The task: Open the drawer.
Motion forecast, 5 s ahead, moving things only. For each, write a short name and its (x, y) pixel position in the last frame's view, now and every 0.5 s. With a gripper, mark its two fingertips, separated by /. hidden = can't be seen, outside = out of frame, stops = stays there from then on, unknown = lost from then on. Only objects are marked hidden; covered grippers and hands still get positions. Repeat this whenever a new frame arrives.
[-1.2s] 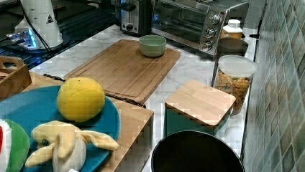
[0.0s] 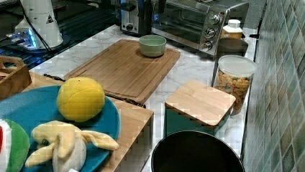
wooden drawer with black handle: (61, 132) (61, 132) (61, 132) (61, 132) (61, 132) (61, 132) (61, 132) (68, 125) (76, 118) (90, 103) (108, 83)
black robot gripper: (142, 18)/(161, 13) (126, 38)/(149, 31) (110, 59)/(136, 50) (101, 72)/(128, 64) (96, 82)/(122, 74) (92, 91)/(117, 84) (94, 98)/(122, 92) (99, 93)/(126, 87) (104, 89)/(130, 81) (116, 77)/(139, 70) (133, 61)/(150, 56)

